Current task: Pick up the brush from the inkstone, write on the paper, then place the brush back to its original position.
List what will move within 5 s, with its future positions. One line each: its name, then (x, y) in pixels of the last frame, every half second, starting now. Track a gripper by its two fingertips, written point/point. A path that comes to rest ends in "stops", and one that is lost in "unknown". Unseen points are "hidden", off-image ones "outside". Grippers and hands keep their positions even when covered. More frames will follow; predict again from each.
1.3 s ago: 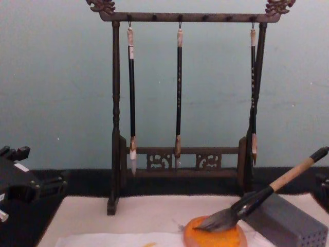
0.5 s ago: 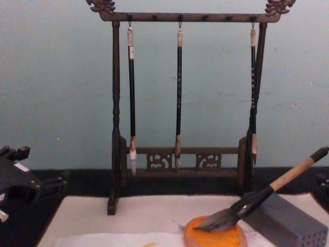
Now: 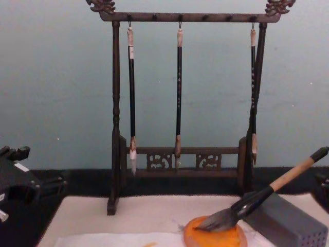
robot's right gripper: (318, 175)/outside (318, 175)/outside (318, 175)/outside (314, 166)/outside outside outside outside (326, 146)/outside (314, 146)/outside (309, 149)/outside (302, 147)/(322, 173)

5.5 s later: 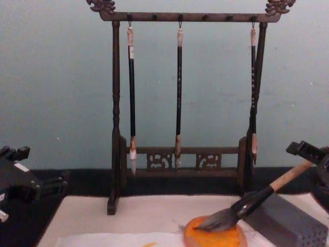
large calligraphy brush: (261, 195) (261, 195) (261, 195) (261, 195) (261, 195) (261, 195) (257, 182) (256, 170) (259, 156) (258, 152) (257, 160)
robot's right gripper: (293, 147)/(313, 173) (287, 149)/(306, 174) (286, 149)/(305, 174) (288, 152)/(303, 171) (293, 158)/(299, 166) (294, 158)/(297, 163) (284, 139)/(288, 143) (274, 121)/(279, 124) (272, 100)/(277, 101) (262, 92)/(267, 91) (262, 94)/(266, 93)

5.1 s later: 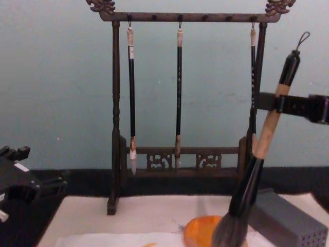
large calligraphy brush: (257, 163) (238, 187) (229, 204) (236, 210) (249, 202) (246, 189) (222, 183) (214, 205) (223, 211) (236, 199) (242, 183)
robot's right gripper: (260, 96)/(264, 95) (238, 121)/(242, 121) (228, 139)/(232, 138) (235, 148)/(239, 147) (248, 142)/(252, 141) (245, 128)/(249, 127) (223, 118)/(228, 117) (212, 139)/(217, 138) (223, 148)/(227, 147) (237, 138)/(241, 137) (240, 127)/(244, 125)

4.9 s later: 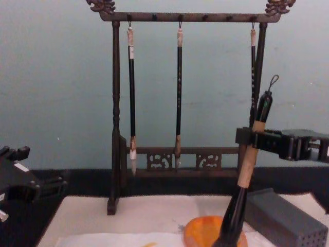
large calligraphy brush: (241, 192) (246, 147) (252, 147) (259, 146) (266, 146) (266, 145) (266, 146) (262, 166) (262, 186) (263, 195) (264, 196)
robot's right gripper: (240, 131)/(245, 130) (255, 87)/(260, 88) (282, 77)/(287, 80) (290, 91)/(294, 95) (289, 91)/(293, 95) (289, 92)/(293, 96) (301, 97)/(303, 103) (299, 126)/(301, 133) (294, 153)/(296, 159) (295, 161)/(297, 167) (294, 161)/(297, 168)

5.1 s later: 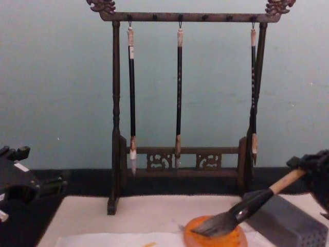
large calligraphy brush: (264, 197) (265, 201) (265, 203) (264, 204) stops
robot's right gripper: (295, 162)/(297, 168) (296, 169)/(298, 175) (295, 172)/(297, 179) (295, 172)/(297, 179) (293, 167)/(298, 183) (292, 156)/(304, 189) (310, 151)/(327, 186) (303, 140)/outside (285, 128)/(324, 131) (279, 133)/(318, 135) (280, 132)/(318, 134)

